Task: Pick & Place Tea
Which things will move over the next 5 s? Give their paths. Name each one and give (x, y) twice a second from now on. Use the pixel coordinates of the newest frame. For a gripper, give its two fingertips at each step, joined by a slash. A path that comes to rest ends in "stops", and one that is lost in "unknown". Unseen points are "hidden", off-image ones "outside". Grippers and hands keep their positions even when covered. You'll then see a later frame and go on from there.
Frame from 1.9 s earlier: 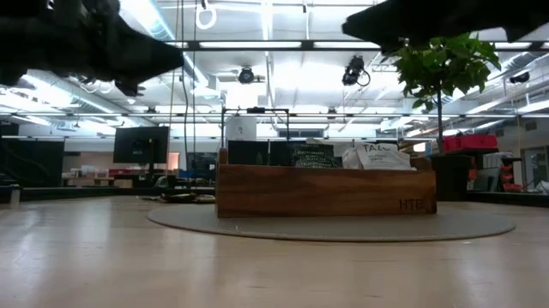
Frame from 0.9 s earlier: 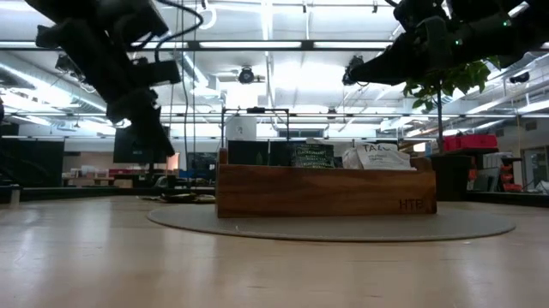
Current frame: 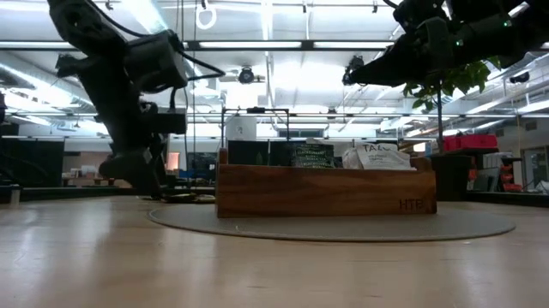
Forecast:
black tea packet: (178, 198) (178, 198) (181, 196) (186, 195) (200, 183) (228, 157) (249, 135) (256, 129) (260, 128) (272, 120) (311, 88)
robot's left gripper: (166, 183)/(160, 198) (170, 196)/(165, 207) (165, 200)/(164, 202) (170, 197)/(170, 197) (187, 174)/(187, 174) (214, 144)/(214, 144) (241, 110)/(241, 110) (242, 109)/(242, 109) (245, 107)/(245, 107) (243, 110)/(243, 108) (247, 71)/(247, 64)
robot's right gripper: (351, 77)/(349, 79) (351, 79)/(350, 81) (351, 79)/(350, 82) (353, 84)/(351, 87) (353, 88)/(351, 89) (341, 88)/(340, 88) (303, 96)/(300, 95) (273, 108)/(270, 106) (267, 113)/(266, 112) (276, 110)/(276, 110) (319, 77)/(319, 77)

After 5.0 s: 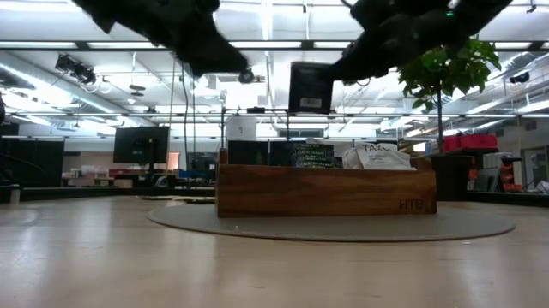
black tea packet: (311, 88) (334, 76) (334, 96) (331, 123) (328, 149) (327, 168) (326, 177) (323, 181) stops
robot's left gripper: (247, 71)/(247, 64) (221, 61)/(219, 52) (213, 61)/(210, 53) (212, 61)/(209, 52) (212, 61)/(209, 52) (213, 61)/(209, 52) (212, 63)/(209, 54) (211, 66)/(208, 58) (211, 69)/(207, 62) (209, 75)/(205, 68) (209, 83)/(208, 78)
robot's right gripper: (319, 77)/(319, 77) (343, 62)/(343, 62) (342, 80)/(342, 80) (331, 110)/(331, 110) (328, 137)/(328, 137) (335, 146)/(331, 147) (321, 106)/(316, 108) (311, 104)/(309, 107) (297, 131)/(295, 132) (284, 159)/(279, 158) (279, 146)/(279, 147)

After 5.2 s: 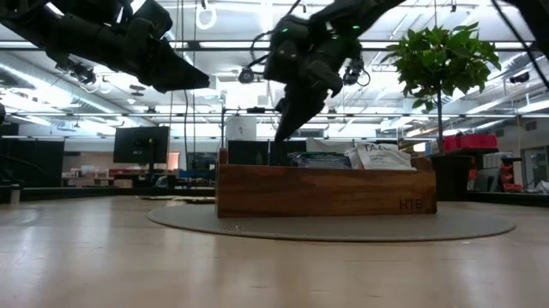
robot's left gripper: (209, 84)/(208, 79) (214, 91)/(214, 87) (239, 130)/(238, 133) (267, 160)/(265, 166) (275, 183)/(272, 190) (277, 194)/(273, 202) (274, 195)/(269, 202) (282, 183)/(278, 190) (279, 195)/(274, 201) (276, 198)/(275, 199) (277, 197)/(277, 197)
robot's right gripper: (279, 139)/(279, 139) (299, 101)/(299, 101) (320, 111)/(320, 111) (330, 108)/(330, 108) (336, 115)/(336, 115) (336, 112)/(336, 112) stops

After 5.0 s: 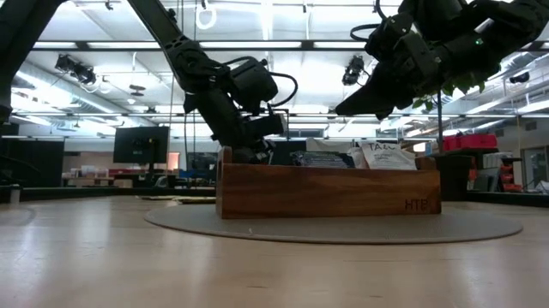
black tea packet: hidden hidden hidden hidden hidden hidden (311, 151) (324, 117) (325, 102) (326, 87) (325, 76)
robot's left gripper: (277, 197)/(277, 197) (281, 172)/(281, 172) (292, 157)/(292, 157) (292, 157)/(292, 157) (292, 157)/(292, 157) (298, 148)/(297, 148) (296, 105)/(294, 101) (314, 42)/(312, 38) (303, 44)/(302, 42) (293, 48)/(291, 44) (297, 64)/(290, 51)
robot's right gripper: (336, 110)/(336, 111) (335, 119)/(335, 119) (312, 132)/(314, 131) (295, 167)/(298, 164) (302, 172)/(304, 171) (303, 172)/(303, 172) (310, 142)/(310, 142) (331, 108)/(331, 108) (341, 90)/(341, 90) (337, 68)/(337, 68) (336, 62)/(336, 62)

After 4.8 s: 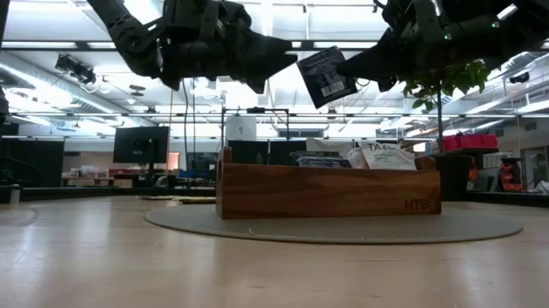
black tea packet: (327, 78) (323, 73) (319, 68) (316, 70) (313, 87) (312, 100) (312, 100) (312, 95) (329, 83) (345, 72) (350, 76)
robot's left gripper: (296, 57)/(290, 46) (298, 64)/(293, 53) (300, 57)/(296, 47) (299, 54)/(298, 54) (295, 83)/(295, 83) (297, 84)/(297, 84) (297, 84)/(297, 83) (297, 69)/(296, 66) (280, 55)/(278, 45) (278, 37)/(278, 31) (266, 18)/(265, 13)
robot's right gripper: (337, 69)/(337, 69) (335, 56)/(335, 56) (329, 60)/(329, 60) (326, 61)/(326, 61) (338, 77)/(337, 84) (325, 59)/(323, 70) (311, 78)/(310, 84) (314, 81)/(313, 81) (324, 70)/(324, 70) (354, 48)/(354, 48) (368, 45)/(368, 45)

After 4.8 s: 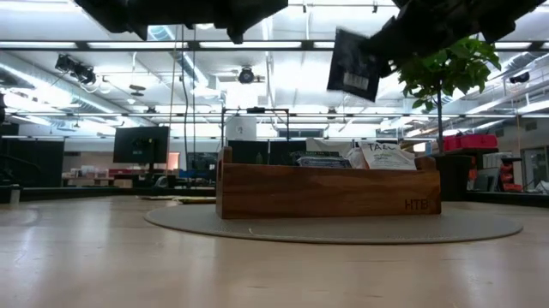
black tea packet: (355, 65) (342, 93) (329, 121) (320, 143) (326, 145) (331, 146) (330, 166) (329, 178) stops
robot's left gripper: (286, 2)/outside (226, 59)/(226, 55) (213, 71)/(213, 67) (213, 68)/(212, 64) (213, 66)/(212, 62) (213, 66)/(212, 62) (213, 66)/(212, 62) (213, 66)/(212, 62) (213, 66)/(212, 62) (215, 91)/(215, 89) (198, 155)/(196, 156)
robot's right gripper: (361, 50)/(361, 50) (368, 66)/(368, 66) (341, 96)/(341, 96) (325, 129)/(325, 129) (332, 119)/(332, 119) (329, 127)/(329, 127) (331, 137)/(331, 137) (326, 158)/(326, 158) (333, 149)/(325, 153) (325, 120)/(319, 126) (323, 123)/(319, 128)

